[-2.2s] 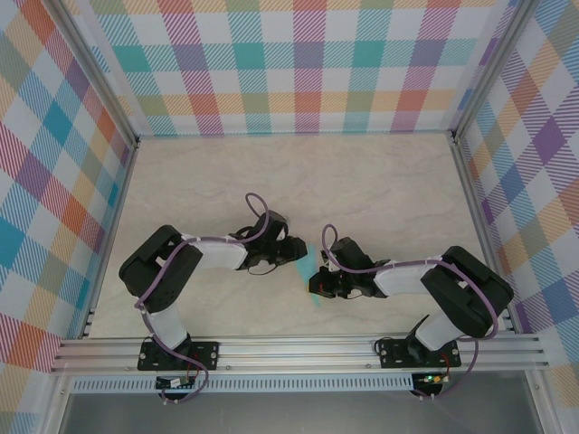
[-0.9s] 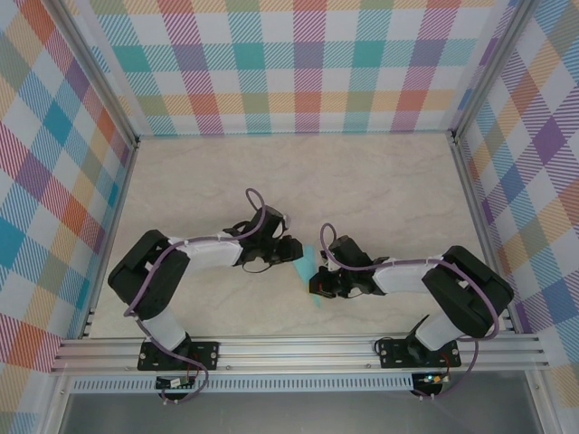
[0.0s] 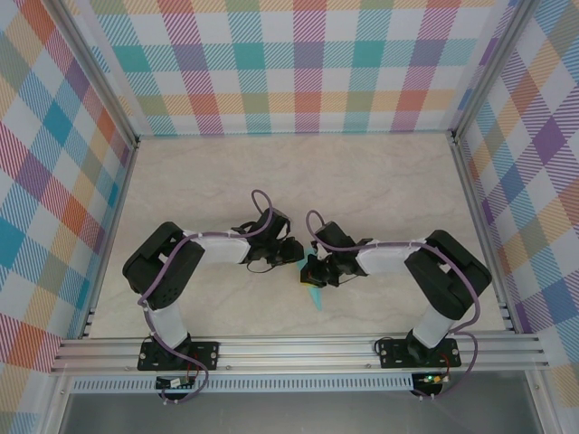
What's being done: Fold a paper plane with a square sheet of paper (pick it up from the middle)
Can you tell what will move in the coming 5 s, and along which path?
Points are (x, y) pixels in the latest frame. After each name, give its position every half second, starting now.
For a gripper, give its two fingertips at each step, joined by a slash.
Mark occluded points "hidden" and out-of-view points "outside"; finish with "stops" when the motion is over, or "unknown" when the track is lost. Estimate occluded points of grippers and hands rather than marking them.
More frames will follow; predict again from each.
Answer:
robot's left gripper: (297, 257)/(302, 256) (297, 257)/(301, 256) (298, 257)/(303, 256) (284, 243)/(305, 239) (294, 261)/(317, 259) (292, 269)/(307, 268) (290, 269)/(296, 268) (286, 273)/(291, 272) stops
robot's right gripper: (301, 282)/(302, 282) (311, 295)/(313, 296) (323, 301)/(330, 303) (334, 292)/(348, 296) (337, 289)/(355, 295) (338, 291)/(356, 297) (327, 290)/(342, 295) (310, 282)/(322, 285) (305, 283)/(317, 285) (303, 284)/(313, 285) (302, 285)/(308, 285)

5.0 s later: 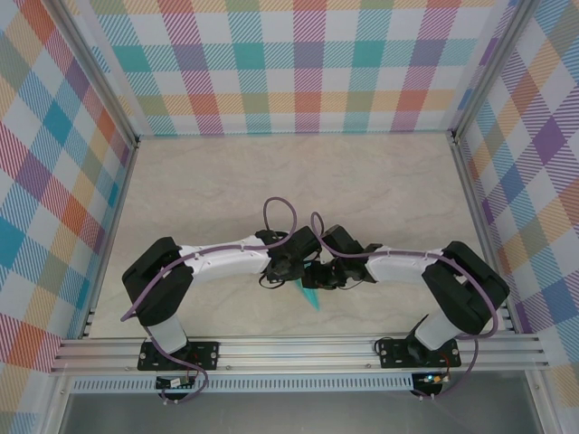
turquoise paper plane: (306, 276) (307, 273) (310, 259) (310, 250) (310, 250) (311, 249) stops
robot's left gripper: (285, 273)/(290, 272) (284, 272)/(289, 271) (268, 260)/(279, 257) (240, 264)/(250, 259) (240, 269)/(249, 264) (235, 267)/(245, 263) (234, 267)/(244, 262) (224, 261)/(240, 255) (182, 253)/(216, 240) (151, 249)/(184, 232) (156, 241)/(189, 228)
robot's right gripper: (302, 285)/(308, 285) (303, 284)/(305, 284) (313, 256)/(314, 256) (311, 259)/(314, 258) (309, 261)/(315, 260) (310, 258)/(316, 257) (308, 257)/(319, 256) (310, 231)/(331, 230) (373, 225)/(406, 226) (375, 225)/(405, 222) (381, 212)/(411, 211)

